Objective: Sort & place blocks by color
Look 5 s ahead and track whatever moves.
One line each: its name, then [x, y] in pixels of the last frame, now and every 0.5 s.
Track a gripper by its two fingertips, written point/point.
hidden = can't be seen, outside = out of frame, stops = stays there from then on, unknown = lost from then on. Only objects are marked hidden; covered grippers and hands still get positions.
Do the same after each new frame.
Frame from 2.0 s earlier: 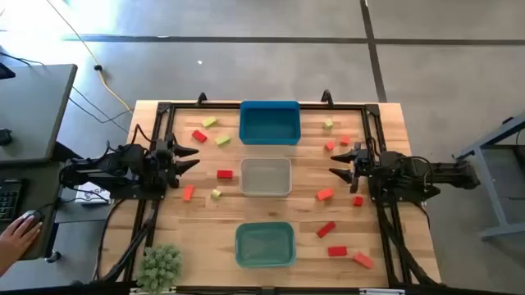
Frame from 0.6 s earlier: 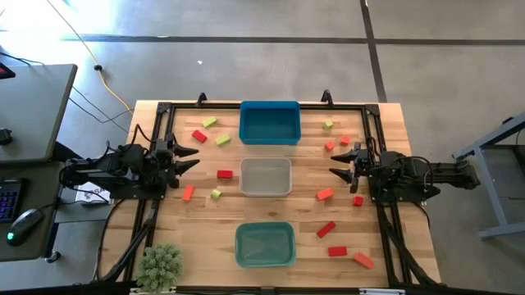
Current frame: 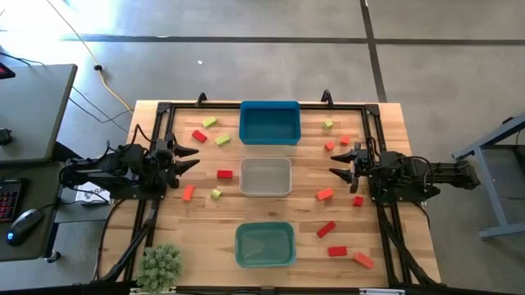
robot's left gripper: [200, 152]/[201, 160] [200, 152]/[201, 160] [199, 151]/[200, 159] [197, 145]/[198, 153] [191, 131]/[193, 141] [205, 127]/[209, 139] [220, 154]/[220, 165] [224, 165]/[223, 176] [224, 169]/[223, 179] stops

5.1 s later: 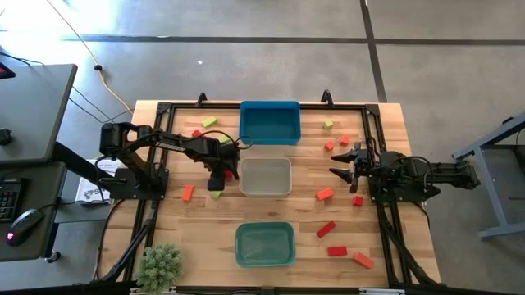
red rectangular block: [225, 174] [226, 169] [240, 153] [255, 150] [257, 160] [259, 171] [260, 179] stops
robot's left gripper: [222, 171]/[222, 175] [223, 165]/[223, 170] [239, 147]/[240, 152] [255, 152]/[256, 158] [257, 175]/[258, 180] [255, 178]/[257, 185] [255, 175]/[257, 185] [267, 159]/[267, 170] [258, 131]/[259, 143] [246, 120]/[248, 133] [245, 117]/[247, 130]
robot's right gripper: [329, 169]/[331, 159] [329, 169]/[331, 159] [329, 169]/[331, 159] [329, 169]/[331, 158] [329, 168]/[331, 159] [330, 161]/[332, 155] [338, 144]/[339, 139] [347, 126]/[353, 119] [340, 130]/[350, 126] [329, 137]/[339, 134] [326, 146]/[336, 140]

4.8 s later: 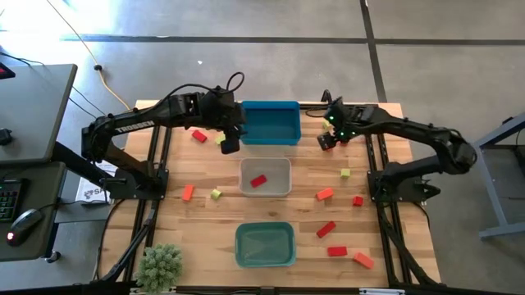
orange cube: [330, 146] [330, 146] [330, 146] [330, 146] hidden hidden hidden [284, 113] hidden hidden hidden
robot's left gripper: [245, 119]/[247, 132] [245, 116]/[247, 128] [243, 110]/[246, 123] [236, 99]/[241, 110] [223, 91]/[229, 101] [215, 89]/[222, 98] [211, 87]/[219, 94] [216, 101]/[223, 109] [217, 116]/[223, 123] [220, 128]/[225, 136] [218, 131]/[222, 139]
robot's right gripper: [326, 143]/[337, 138] [327, 150]/[337, 143] [324, 149]/[334, 142] [326, 149]/[330, 146] [325, 146]/[329, 143] [306, 111]/[310, 109] [286, 102]/[289, 100] [283, 122]/[287, 119] stops

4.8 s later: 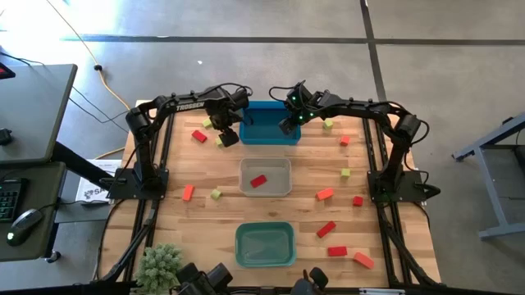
green rectangular block: [222, 140] hidden hidden hidden hidden hidden [230, 147] [233, 164] [238, 192] [244, 217] [250, 233]
robot's left gripper: [220, 129]/[224, 138] [218, 131]/[222, 140] [219, 131]/[223, 139] [215, 139]/[219, 147] [217, 142]/[219, 148] [218, 139]/[220, 142] [223, 138]/[225, 143] [229, 168]/[229, 173] [235, 194]/[235, 199] [240, 219]/[239, 225] [244, 235]/[242, 241]
robot's right gripper: [284, 125]/[288, 121] [282, 124]/[288, 118] [280, 105]/[287, 99] [280, 99]/[288, 93] [280, 99]/[287, 93] [283, 111]/[290, 106] [287, 129]/[294, 123] [303, 152]/[310, 143] [310, 170]/[313, 159] [311, 189]/[314, 176] [316, 211]/[316, 197]

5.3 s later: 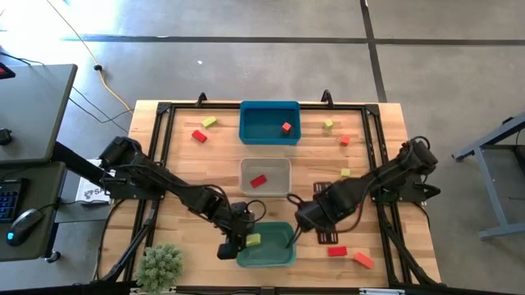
red rectangular block: [326, 229] hidden hidden hidden hidden hidden hidden hidden [288, 170] [277, 168] [266, 166]
robot's left gripper: [246, 239]/[245, 245] [246, 237]/[245, 245] [246, 236]/[245, 247] [255, 241]/[253, 253] [261, 236]/[258, 248] [263, 224]/[262, 235] [252, 195]/[253, 207] [236, 158]/[238, 169] [227, 136]/[229, 147] [222, 122]/[225, 132] [220, 123]/[223, 133]
robot's right gripper: [321, 225]/[320, 211] [332, 231]/[331, 218] [329, 230]/[326, 217] [327, 235]/[322, 223] [330, 234]/[326, 223] [329, 233]/[328, 229] [320, 224]/[319, 220] [305, 191]/[306, 187] [282, 163]/[283, 159] [270, 147]/[272, 144] [266, 171]/[267, 168]

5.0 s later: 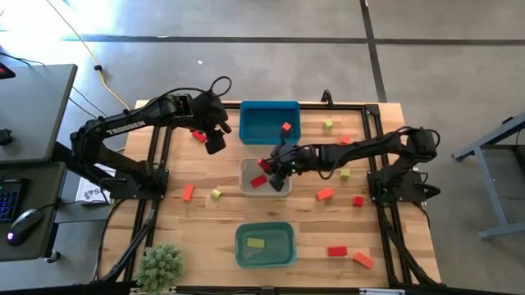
red rectangular block: [266, 166] [276, 174] [276, 176] [273, 186] stops
green cube: [216, 194] [216, 194] [216, 194] [216, 194] [216, 194] hidden hidden hidden hidden [242, 196] [240, 210]
robot's left gripper: [220, 123]/[223, 133] [220, 131]/[227, 138] [215, 150]/[223, 156] [210, 169]/[219, 175] [208, 182]/[216, 187] [209, 189]/[218, 194] [210, 191]/[218, 197] [213, 193]/[216, 197] [227, 186]/[230, 190] [242, 195]/[242, 201] [242, 214]/[241, 220]
robot's right gripper: [266, 171]/[267, 168] [278, 179]/[279, 176] [279, 182]/[280, 176] [278, 179]/[281, 170] [272, 162]/[274, 153] [271, 151]/[274, 141] [272, 151]/[275, 142] [273, 154]/[277, 145] [273, 152]/[278, 144] [276, 144]/[282, 137] [285, 167]/[290, 159]

